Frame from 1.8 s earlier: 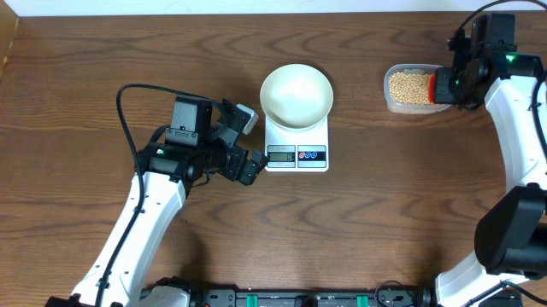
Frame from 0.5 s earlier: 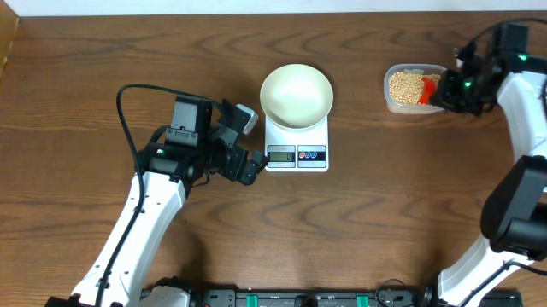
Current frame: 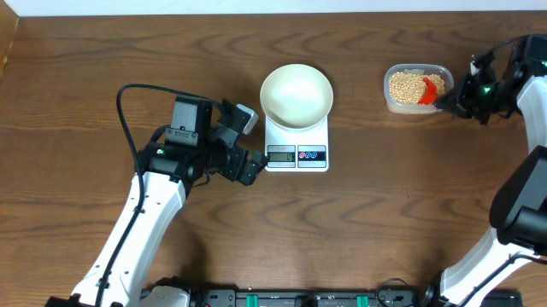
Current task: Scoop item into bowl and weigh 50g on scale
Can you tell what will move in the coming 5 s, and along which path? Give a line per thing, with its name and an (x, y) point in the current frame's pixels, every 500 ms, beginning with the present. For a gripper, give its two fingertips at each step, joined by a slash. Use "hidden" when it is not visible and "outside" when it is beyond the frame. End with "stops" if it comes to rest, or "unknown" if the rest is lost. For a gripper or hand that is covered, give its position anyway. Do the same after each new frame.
red measuring scoop: (427, 92) (428, 93) (425, 91) (424, 90) (431, 89) (438, 87) (438, 84) (436, 83) (439, 72) (425, 58) (387, 52)
robot's right gripper: (435, 104)/(435, 104) (438, 105)/(438, 105) (437, 106)/(437, 106) (434, 106)/(434, 106) (450, 106)/(450, 106) (456, 102)/(456, 102) (461, 102)/(461, 102) (460, 102)/(460, 102) (462, 93)/(462, 93) (450, 81)/(450, 81) (409, 69)/(409, 69)

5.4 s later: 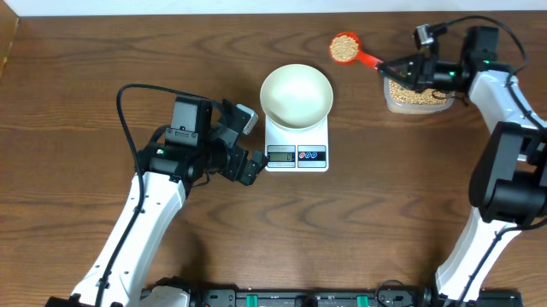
red measuring scoop: (350, 50) (329, 62) (308, 74) (306, 78) (305, 85) (306, 86) (304, 87) (306, 85) (309, 84) stops
robot's right gripper: (377, 68)/(377, 68) (353, 74)/(353, 74) (332, 84)/(332, 84) (335, 88)/(335, 88) (329, 97)/(329, 97) (330, 95)/(330, 95) (328, 96)/(328, 96) (331, 94)/(331, 94) (335, 92)/(335, 92) stops

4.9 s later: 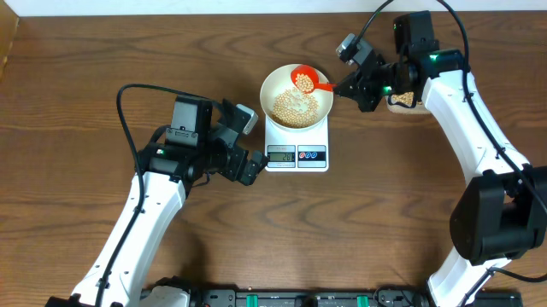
red measuring scoop: (309, 80) (309, 80) (309, 80) (309, 80) (309, 80) (309, 80) (308, 81) (307, 75) (307, 68) (328, 43) (403, 47)
robot's right gripper: (336, 90)/(336, 90) (337, 90)/(337, 90) (337, 90)/(337, 90) (337, 90)/(337, 90) (337, 90)/(337, 90) (337, 90)/(337, 90) (337, 90)/(337, 90) (337, 88)/(337, 88) (338, 73)/(338, 73) (352, 58)/(352, 58) (435, 64)/(435, 64)

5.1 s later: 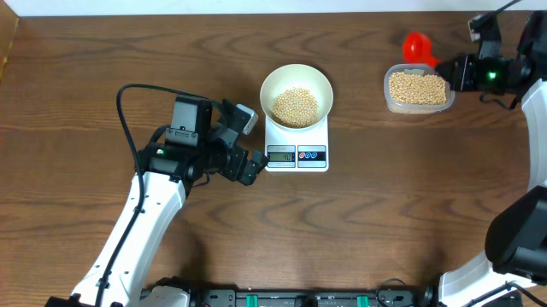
red measuring scoop: (420, 50) (438, 75) (429, 84) (424, 90) (419, 87) (426, 79) (407, 63) (365, 51) (318, 64) (311, 80) (307, 85)
robot's right gripper: (439, 72)/(439, 72) (450, 89)/(450, 89) (441, 94)/(441, 94) (434, 102)/(434, 102) (429, 98)/(429, 98) (449, 94)/(449, 94) (435, 80)/(435, 80) (385, 65)/(385, 65) (345, 78)/(345, 78) (337, 92)/(337, 92) (331, 97)/(331, 97)

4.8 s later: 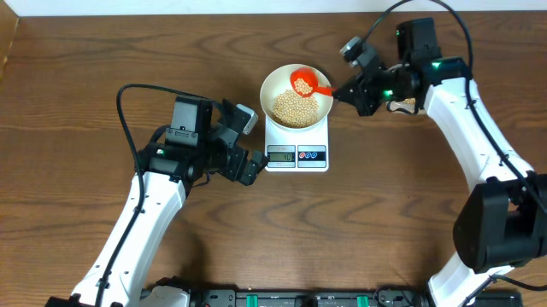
red measuring scoop: (309, 84) (303, 87) (303, 88) (303, 78) (299, 70) (326, 51) (395, 52) (413, 67) (415, 82) (416, 84) (421, 84)
robot's right gripper: (334, 95)/(334, 95) (331, 96)/(331, 96) (331, 96)/(331, 96) (332, 85)/(332, 85) (328, 80)/(328, 80) (353, 67)/(353, 67) (426, 67)/(426, 67) (434, 89)/(434, 89) (426, 94)/(426, 94) (419, 98)/(419, 98) (432, 97)/(432, 97)

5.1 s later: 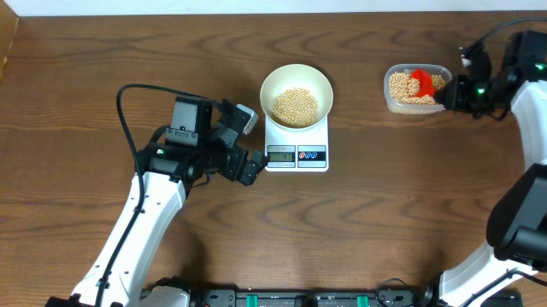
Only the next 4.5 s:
red measuring scoop: (422, 84) (415, 72) (388, 55) (346, 58) (323, 68) (313, 77) (311, 82) stops
robot's right gripper: (437, 97)/(437, 97) (434, 87)/(434, 87) (410, 74)/(410, 74) (369, 75)/(369, 75) (350, 82)/(350, 82) (339, 90)/(339, 90) (338, 94)/(338, 94) stops

